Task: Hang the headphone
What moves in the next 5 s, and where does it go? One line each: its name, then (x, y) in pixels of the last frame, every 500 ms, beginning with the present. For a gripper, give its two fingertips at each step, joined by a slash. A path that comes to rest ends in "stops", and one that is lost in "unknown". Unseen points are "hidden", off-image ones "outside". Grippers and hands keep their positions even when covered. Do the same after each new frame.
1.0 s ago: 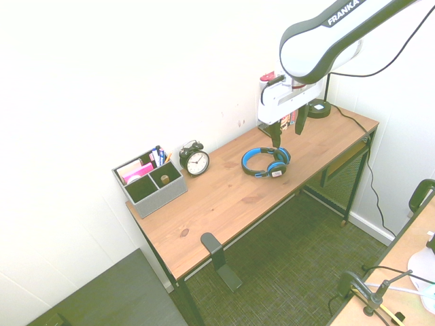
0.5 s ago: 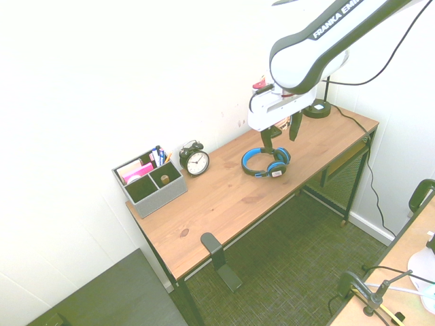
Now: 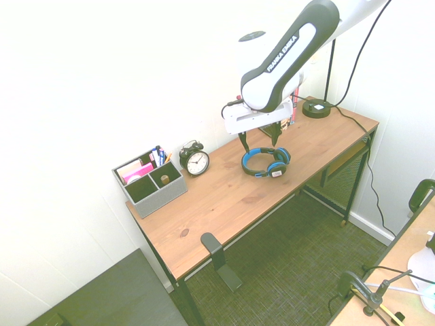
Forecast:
black and blue headphones: (266, 163) (266, 163) (267, 163) (269, 162) (269, 160) (254, 139) (239, 171) (246, 233) (256, 283) (249, 285) (225, 301)
robot gripper: (248, 153)/(274, 146) (241, 160)/(264, 154) (239, 166)/(256, 163) (243, 166)/(250, 165) (244, 164)/(247, 163) (228, 137)/(232, 136) (208, 178)/(211, 177) (214, 238)/(217, 236) (225, 287)/(227, 284) (225, 294)/(230, 288) (218, 302)/(233, 284)

